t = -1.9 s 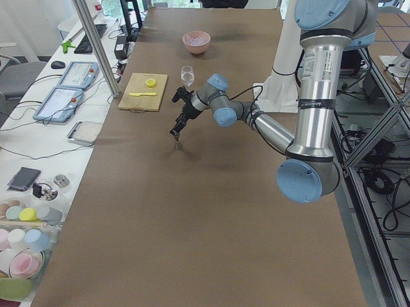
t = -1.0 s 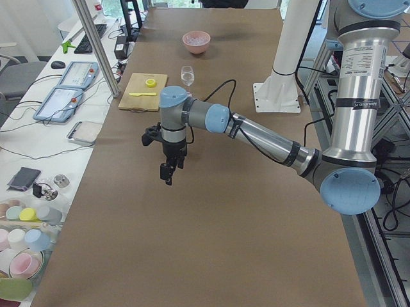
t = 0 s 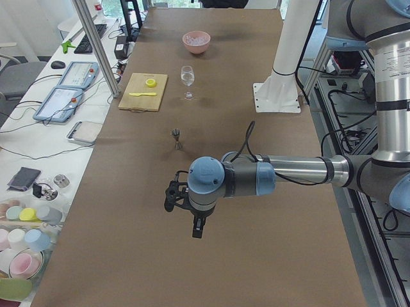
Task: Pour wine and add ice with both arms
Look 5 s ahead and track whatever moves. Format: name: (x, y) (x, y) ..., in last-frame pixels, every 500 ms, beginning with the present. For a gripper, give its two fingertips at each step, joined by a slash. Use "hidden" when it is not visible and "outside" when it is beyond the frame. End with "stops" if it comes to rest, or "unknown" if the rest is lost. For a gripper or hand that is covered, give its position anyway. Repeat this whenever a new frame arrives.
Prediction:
clear ice cube: (197, 42) (197, 42) (197, 42) (197, 42) (197, 42) (197, 42) (197, 42) (197, 41) (194, 39) (191, 37) (188, 38)
robot's right gripper: (193, 4)/outside (191, 7)/(191, 1) (191, 26)/(192, 19) (195, 40)/(196, 32) (197, 42)/(197, 34) (197, 42)/(197, 37) (198, 43)/(197, 39) (198, 43)/(198, 39) (198, 41)/(197, 39) (196, 34)/(196, 32) (189, 41)/(188, 40)

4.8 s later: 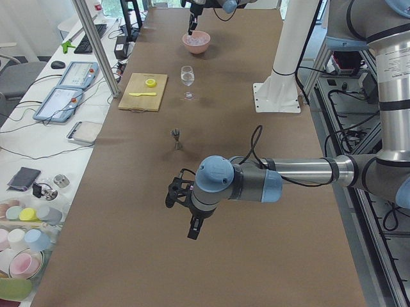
clear ice cube: (189, 36) (188, 41) (186, 47) (186, 53) (186, 58) (187, 63) (188, 75) (188, 79) stops
robot's left gripper: (193, 232)/(200, 208) (191, 231)/(199, 207) (191, 231)/(198, 207) (190, 231)/(198, 206) (190, 231)/(198, 207) (190, 231)/(198, 207) (190, 231)/(198, 207) (190, 231)/(198, 207) (188, 229)/(192, 204) (187, 221)/(189, 197) (186, 218)/(188, 194)
robot's right gripper: (190, 36)/(190, 34) (188, 43)/(187, 42) (188, 47)/(187, 46) (188, 53)/(187, 52) (189, 60)/(188, 59) (189, 63)/(188, 62) (187, 65)/(187, 64) (188, 64)/(187, 60) (179, 48)/(180, 42) (173, 30)/(173, 23) (185, 19)/(184, 11)

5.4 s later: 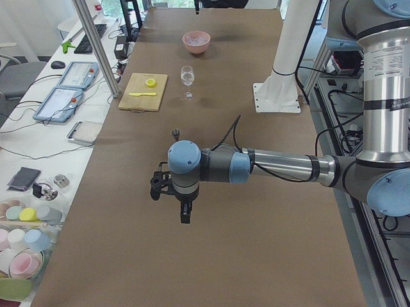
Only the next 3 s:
robot's right gripper: (198, 15)/(196, 7) (206, 12)/(205, 5) (205, 10)/(204, 4) (201, 8)/(201, 1) stops

